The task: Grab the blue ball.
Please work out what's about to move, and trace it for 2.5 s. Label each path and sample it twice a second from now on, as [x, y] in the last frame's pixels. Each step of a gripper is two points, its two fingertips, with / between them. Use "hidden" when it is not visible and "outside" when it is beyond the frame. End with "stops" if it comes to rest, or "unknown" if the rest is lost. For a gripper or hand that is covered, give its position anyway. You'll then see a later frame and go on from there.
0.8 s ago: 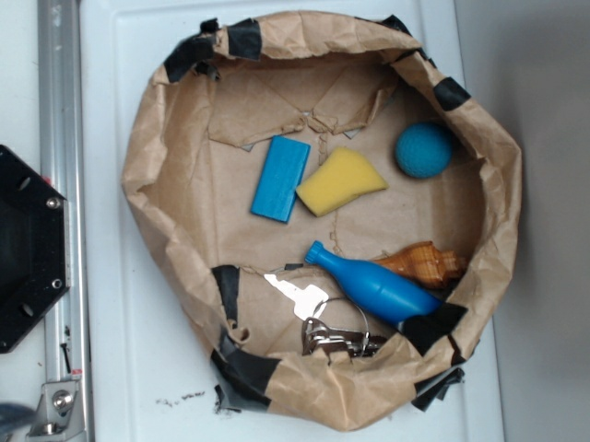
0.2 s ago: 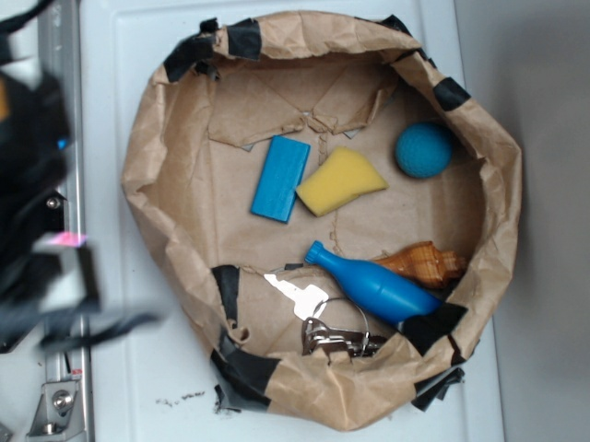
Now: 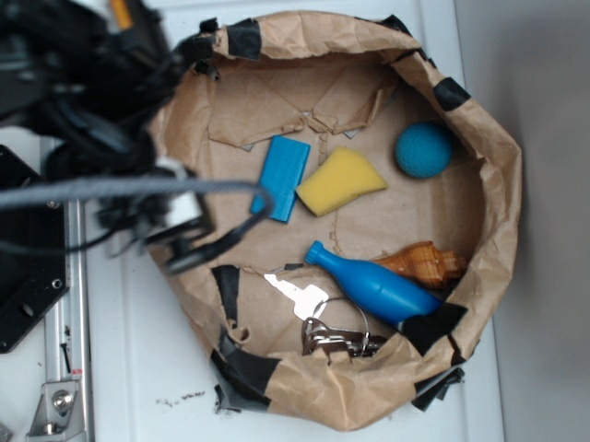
robot's right gripper: [139, 67]/[178, 178] [295, 75]/[333, 163] [381, 120]/[405, 195] [422, 106]/[439, 174] [420, 111]/[428, 147] [344, 141]/[351, 173]

